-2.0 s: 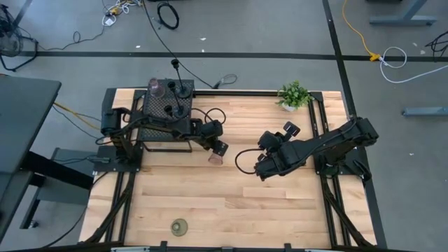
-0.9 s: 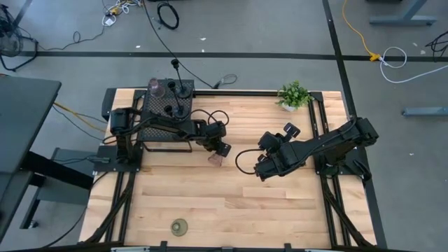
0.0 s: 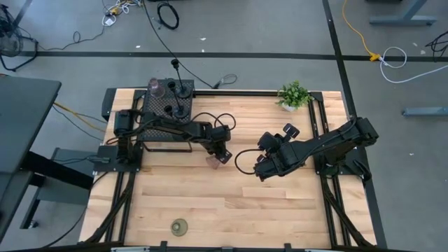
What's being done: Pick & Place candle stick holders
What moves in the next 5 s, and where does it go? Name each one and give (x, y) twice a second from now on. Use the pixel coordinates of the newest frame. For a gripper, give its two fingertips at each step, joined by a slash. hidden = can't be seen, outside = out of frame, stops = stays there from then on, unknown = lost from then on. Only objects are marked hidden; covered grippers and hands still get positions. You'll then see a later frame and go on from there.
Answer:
pink glass candle holder: (214, 160) (211, 161) (209, 162) (211, 163) (218, 167) (216, 165) (196, 152) (175, 139) (154, 127) (143, 120) (145, 115)
robot's left gripper: (219, 153)/(222, 156) (215, 153)/(222, 158) (215, 156)/(220, 160) (217, 156)/(222, 160) (225, 154)/(229, 160) (227, 152)/(230, 160) (222, 148)/(225, 157) (192, 132)/(196, 141) (154, 107)/(159, 115) (139, 102)/(145, 109) (142, 105)/(150, 110)

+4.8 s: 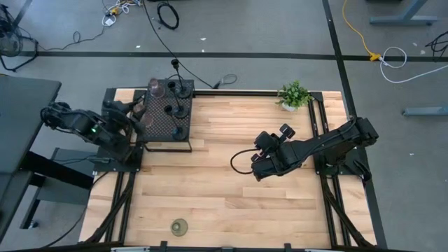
pink glass candle holder: (143, 115) (147, 115) (148, 114) (149, 112) (149, 110) stops
robot's left gripper: (139, 103)/(146, 108) (144, 107)/(151, 111) (140, 103)/(148, 105) (142, 102)/(151, 103) (144, 101)/(153, 102) (145, 100)/(153, 100) (146, 100)/(155, 100) stops

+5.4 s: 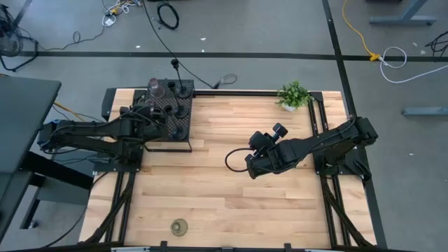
robot's left gripper: (143, 100)/(156, 102) (144, 94)/(156, 97) (143, 91)/(154, 99) (147, 139)/(144, 150) (167, 180)/(158, 191) (168, 195)/(161, 208) (167, 208)/(162, 222) (167, 218)/(164, 231) (172, 222)/(170, 235) (179, 222)/(177, 235) (185, 222)/(184, 230)

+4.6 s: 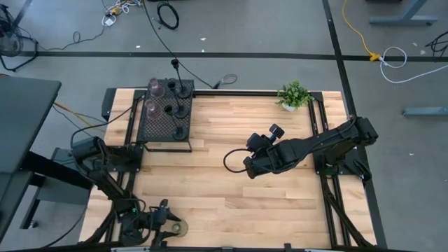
green glass candle holder: (179, 228) (183, 226) (183, 219) (178, 197) (174, 172) (168, 153) (161, 143) (155, 133) (153, 129) stops
robot's left gripper: (181, 222)/(179, 235) (185, 222)/(185, 228) (185, 217)/(185, 223) (177, 190)/(178, 196) (169, 162)/(171, 168) (172, 148)/(175, 153) (168, 141)/(171, 145) (153, 128)/(158, 131) (149, 123)/(154, 125) stops

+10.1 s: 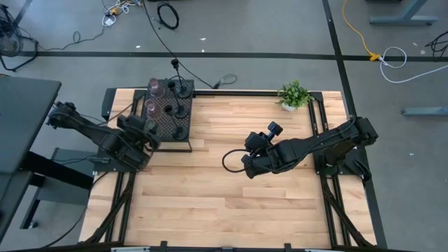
robot's left gripper: (147, 118)/(157, 125) (152, 121)/(160, 130) (158, 136)/(163, 148) (160, 145)/(163, 155) (180, 170)/(180, 180) (190, 167)/(188, 174) (190, 161)/(189, 168) (185, 158)/(183, 164) (187, 151)/(186, 158) (186, 153)/(185, 159) (185, 155)/(184, 161)
robot's right gripper: (251, 133)/(251, 132) (251, 133)/(251, 132) (251, 135)/(251, 135) (246, 137)/(246, 137) (245, 134)/(245, 133) (246, 137)/(246, 137) (248, 135)/(248, 135) (245, 139)/(246, 139) (263, 130)/(263, 130) (274, 132)/(274, 132) (275, 131)/(276, 130)

